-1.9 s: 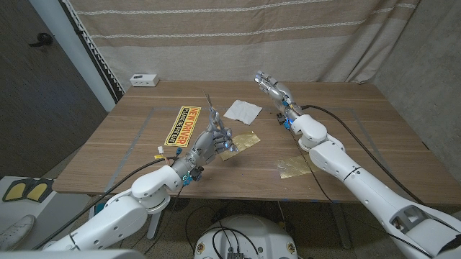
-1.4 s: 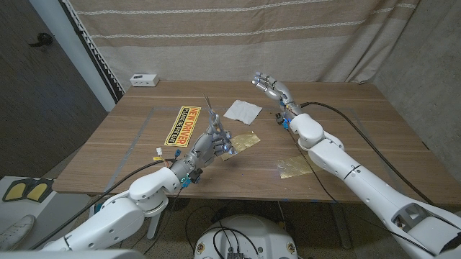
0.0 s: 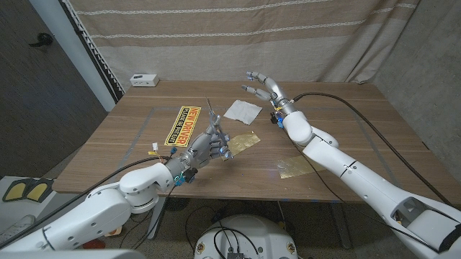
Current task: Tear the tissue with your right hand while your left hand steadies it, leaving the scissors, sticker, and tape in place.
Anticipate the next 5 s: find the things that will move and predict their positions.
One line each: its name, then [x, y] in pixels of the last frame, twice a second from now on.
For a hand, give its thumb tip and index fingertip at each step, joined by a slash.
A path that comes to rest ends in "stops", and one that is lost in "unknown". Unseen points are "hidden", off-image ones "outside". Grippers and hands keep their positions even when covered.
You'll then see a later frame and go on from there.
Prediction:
right robot hand: [243, 86]/[247, 73] [241, 87]/[246, 74] [242, 89]/[247, 75] [243, 89]/[248, 75] [241, 89]/[246, 75] [240, 92]/[245, 78] [240, 96]/[244, 84] [238, 101]/[243, 88] [238, 103]/[243, 91] [239, 106]/[245, 93] [239, 109]/[247, 96]

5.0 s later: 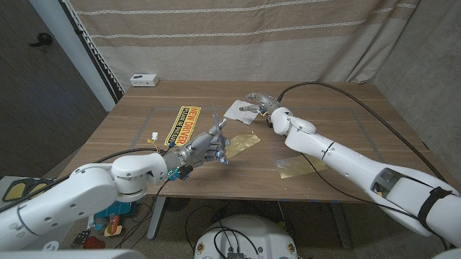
right robot hand: [239, 109]/[247, 96] [240, 112]/[248, 100] [241, 115]/[248, 103] [241, 117]/[249, 106] [241, 120]/[249, 109] [242, 121]/[249, 109] [243, 119]/[248, 110] [243, 118]/[248, 111] [244, 116]/[247, 111] [244, 112]/[247, 107] [244, 108]/[248, 104]

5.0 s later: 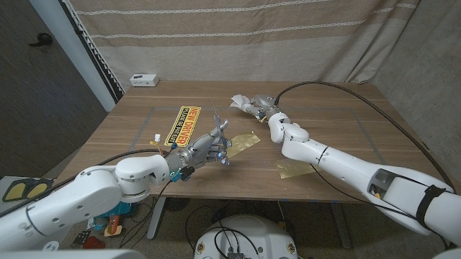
white tissue: [242, 104] [242, 102] [243, 101] [243, 100] [244, 99] [244, 99] [243, 96] [242, 95] [240, 94] [236, 93] [231, 92]
right robot hand: [244, 108]/[248, 104] [244, 106]/[248, 102] [244, 105]/[248, 101] [244, 104]/[248, 99] [246, 101]/[248, 97] [246, 98]/[248, 95] [246, 95]/[248, 92] [245, 93]/[247, 90] [244, 92]/[246, 90] [242, 91]/[244, 89] [238, 91]/[240, 88]

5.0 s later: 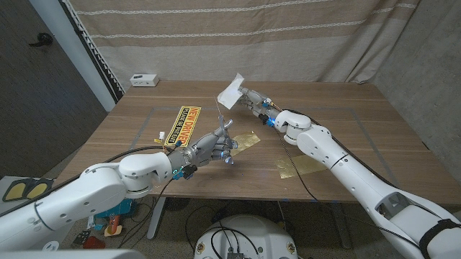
white tissue: [231, 92] [226, 91] [221, 91] [217, 90] [216, 92] [218, 93] [221, 94] [225, 94] stops
right robot hand: [238, 91]/[240, 88] [233, 90]/[235, 87] [229, 90]/[231, 86] [225, 89]/[228, 86] [224, 91]/[227, 87] [226, 93]/[229, 89] [229, 94]/[232, 91] [233, 94]/[236, 91] stops

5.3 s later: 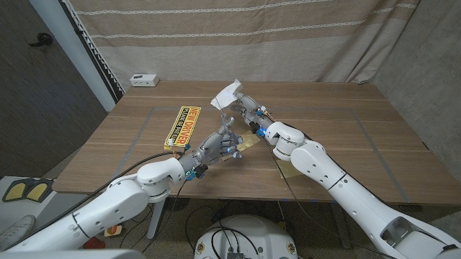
white tissue: [226, 95] [225, 96] [225, 96] [225, 96] [225, 96] [225, 96] [226, 95] [228, 95] [230, 96] [233, 97] [235, 97]
left robot hand: [233, 118]/[241, 139] [234, 119]/[243, 140] [234, 119]/[243, 140] [234, 119]/[243, 140] [233, 119]/[242, 140] [236, 121]/[243, 140] [240, 125]/[243, 140] stops

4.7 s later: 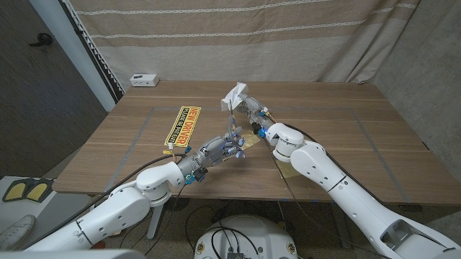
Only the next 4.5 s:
white tissue: [235, 97] [235, 96] [231, 96] [226, 95] stops
left robot hand: [241, 128]/[243, 141] [241, 127]/[243, 141] [241, 128]/[243, 142] [242, 131]/[244, 143] [243, 131]/[245, 143] [242, 129]/[247, 141] [241, 126]/[249, 139] [242, 126]/[251, 138] stops

